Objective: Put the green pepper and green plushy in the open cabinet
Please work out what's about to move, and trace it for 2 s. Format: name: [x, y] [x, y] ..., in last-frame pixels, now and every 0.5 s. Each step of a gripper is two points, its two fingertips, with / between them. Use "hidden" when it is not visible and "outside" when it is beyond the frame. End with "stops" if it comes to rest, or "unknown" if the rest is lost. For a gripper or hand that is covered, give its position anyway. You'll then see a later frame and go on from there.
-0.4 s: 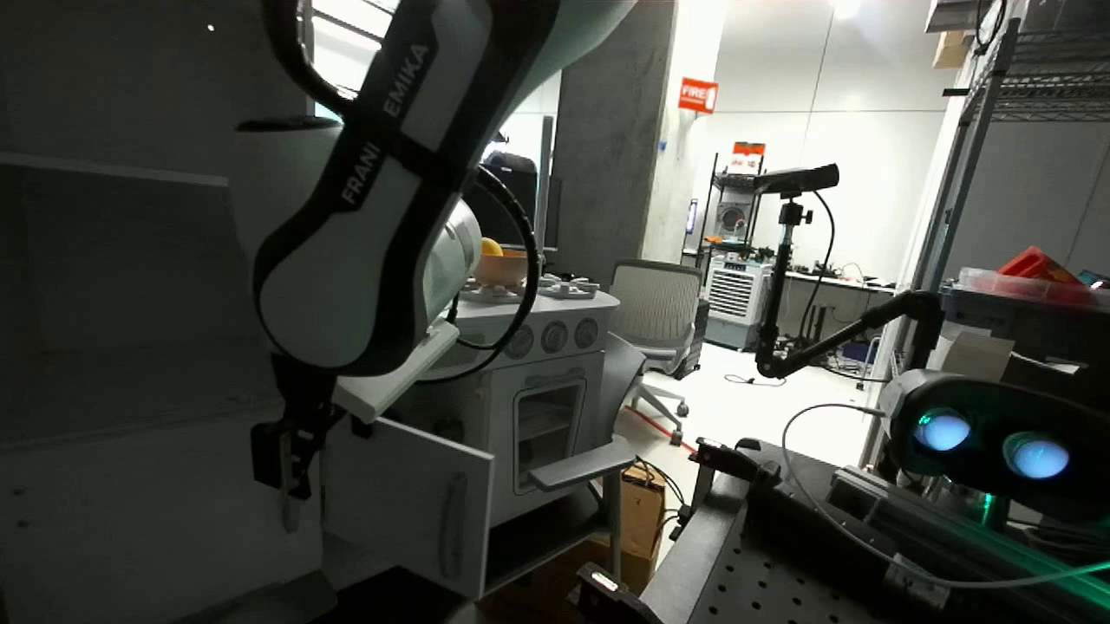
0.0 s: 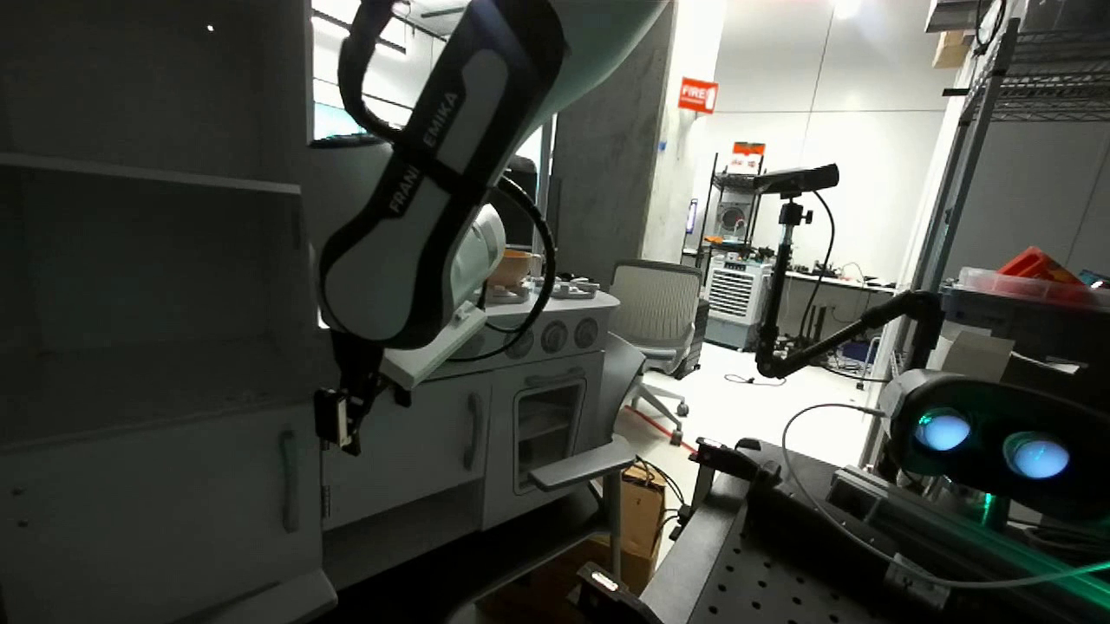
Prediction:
gripper: [403, 404]/[356, 447] [459, 401]/[421, 441] [523, 360]/[490, 392] [573, 297]/[540, 312] [663, 189]/[642, 179]

